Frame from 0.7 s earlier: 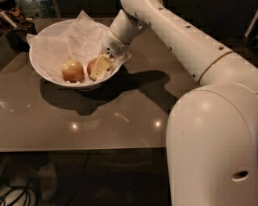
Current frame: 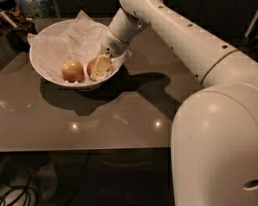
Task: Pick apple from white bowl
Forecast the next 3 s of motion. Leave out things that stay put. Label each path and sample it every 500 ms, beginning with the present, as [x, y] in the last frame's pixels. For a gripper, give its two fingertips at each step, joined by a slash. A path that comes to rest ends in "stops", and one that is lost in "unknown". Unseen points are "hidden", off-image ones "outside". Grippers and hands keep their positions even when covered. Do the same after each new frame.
red apple: [98, 68] [98, 67] [98, 66] [97, 61] [96, 55] [96, 45] [96, 35]
robot gripper: [94, 78]/[96, 63] [93, 77]/[96, 62] [93, 75]/[96, 60] [93, 70]/[96, 55] [92, 64]/[95, 49] [92, 54]/[95, 39] [92, 45]/[94, 29]

